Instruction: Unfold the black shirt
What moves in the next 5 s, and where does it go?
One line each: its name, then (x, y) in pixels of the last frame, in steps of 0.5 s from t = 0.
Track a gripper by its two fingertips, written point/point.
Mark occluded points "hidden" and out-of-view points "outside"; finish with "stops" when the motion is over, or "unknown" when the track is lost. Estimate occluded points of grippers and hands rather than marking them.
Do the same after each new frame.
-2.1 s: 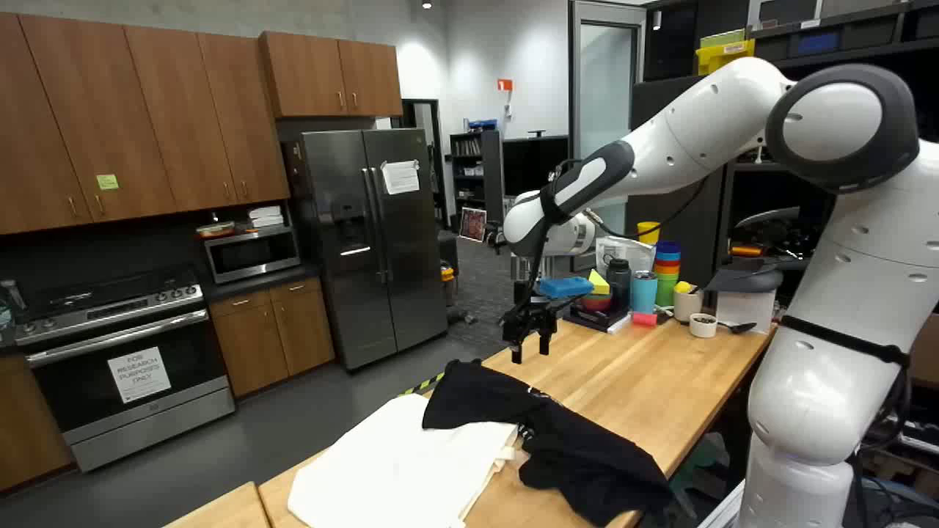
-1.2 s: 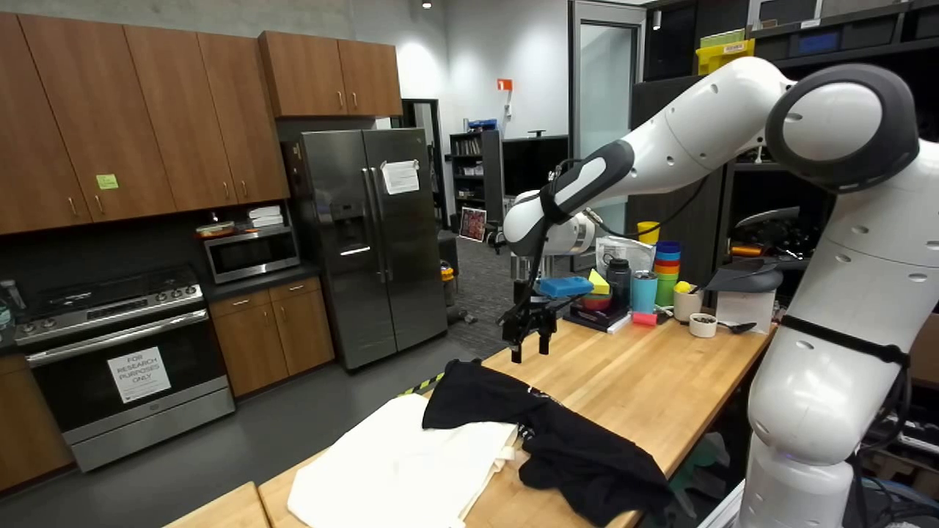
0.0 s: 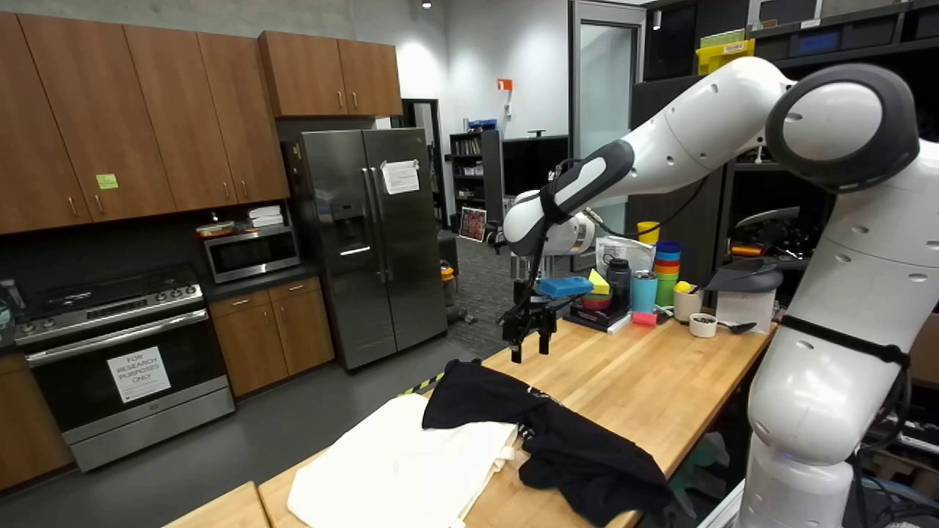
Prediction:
gripper: (542, 356)/(517, 364) (537, 356)/(512, 365) (514, 357)/(483, 362) (496, 369)/(461, 376) (490, 379)/(454, 388) (491, 379)/(455, 389) (469, 387)/(431, 391) (455, 387)/(418, 384) (459, 378)/(425, 373) (461, 377)/(427, 373) (462, 381)/(428, 387)

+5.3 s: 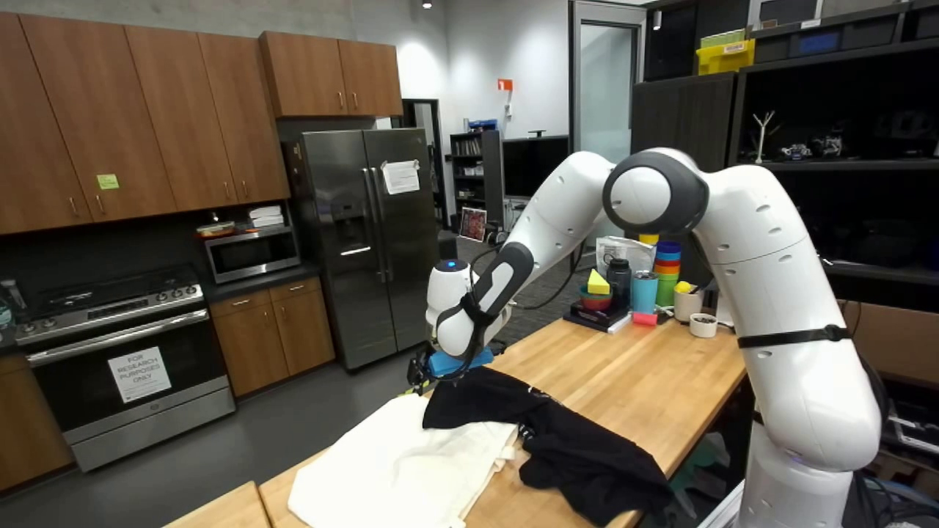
gripper: (453, 385)/(420, 393) (444, 394)/(411, 402) (443, 399)/(410, 409) (444, 405)/(410, 414) (444, 409)/(410, 418) (442, 409)/(409, 418) (438, 412)/(416, 417) (434, 417)/(424, 420) (440, 415)/(415, 422) (433, 420)/(424, 422) (429, 406)/(428, 407)

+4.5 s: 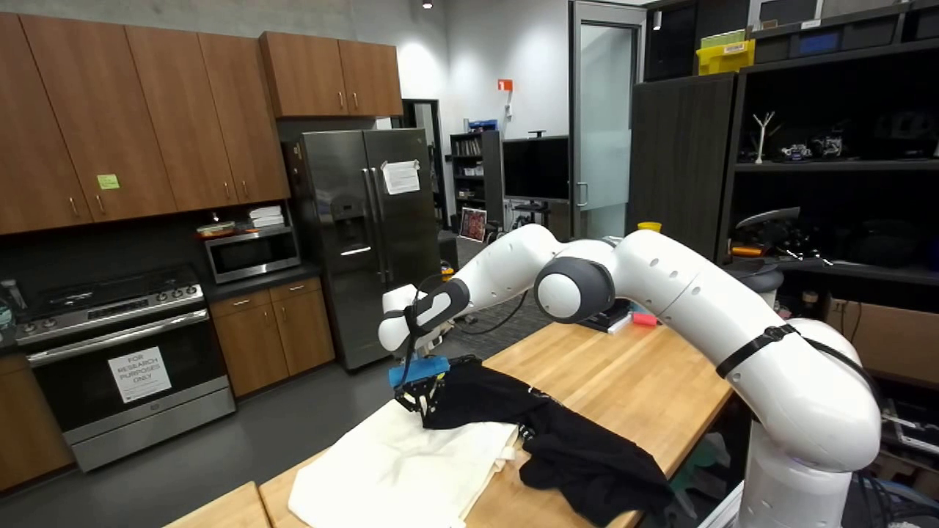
gripper: (432, 420)/(425, 422) (429, 405)/(428, 405) (433, 368)/(432, 368) (447, 349)/(446, 349) (456, 336)/(455, 336) (466, 324)/(465, 324) (466, 318)/(465, 318) (476, 303)/(475, 303) (495, 291)/(495, 291) (512, 293)/(511, 293) (523, 299)/(522, 299)

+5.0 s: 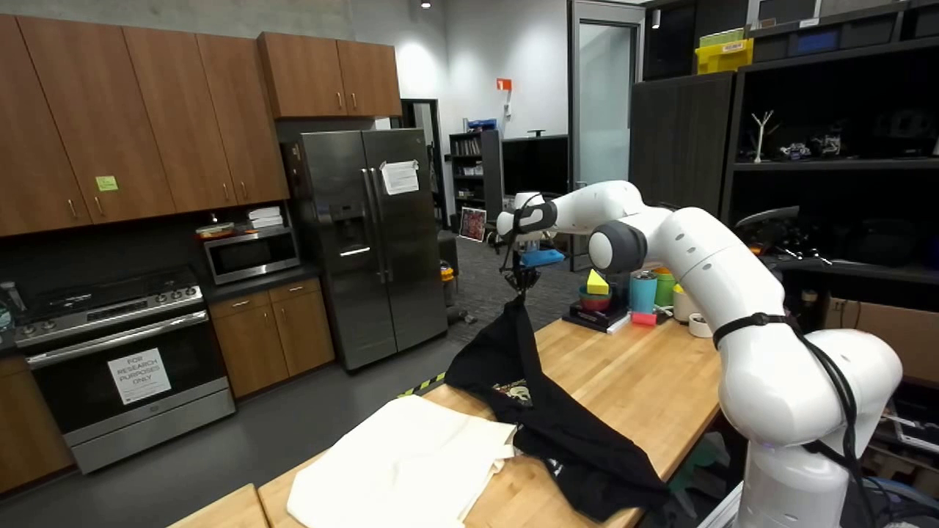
gripper: (523, 299)/(522, 299) (530, 295)/(525, 296) (532, 288)/(518, 293) (528, 294)/(518, 304) (524, 307)/(516, 319) (524, 334)/(518, 348) (532, 363)/(521, 380) (550, 389)/(530, 404) (538, 416)/(507, 421) (536, 419)/(499, 415) (558, 426)/(521, 418)

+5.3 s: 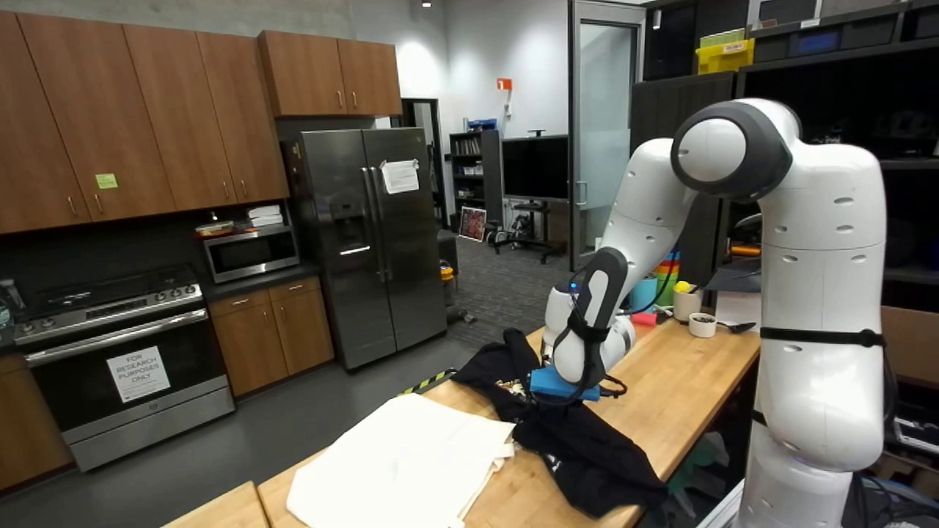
gripper: (564, 416)/(537, 411) (539, 397)/(534, 396) (540, 395)/(530, 395) (547, 384)/(517, 388) (546, 382)/(510, 390) (556, 391)/(522, 405) (560, 398)/(527, 414) (557, 403)/(529, 419) (548, 411)/(538, 417) (540, 410)/(539, 410) (535, 399)/(534, 400)

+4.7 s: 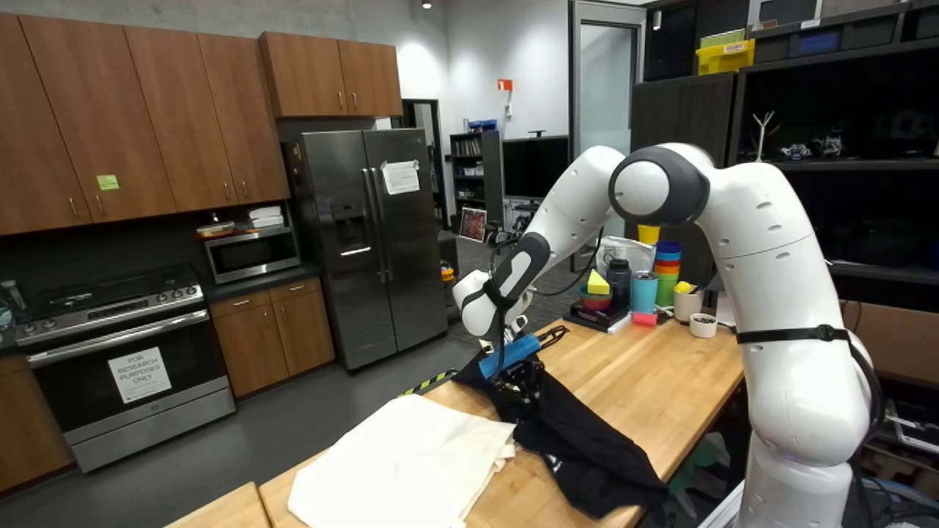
black shirt: (560, 430) (562, 428) (560, 423) (559, 419) (559, 419) (559, 418) stops
gripper: (539, 408)/(538, 408) (535, 391)/(534, 391) (544, 364)/(544, 364) (551, 347)/(550, 347) (552, 342)/(552, 342) (553, 342)/(552, 342) (554, 343)/(554, 344) (557, 344)/(556, 344) (559, 346)/(558, 346) (567, 341)/(566, 341) (584, 332)/(583, 333)

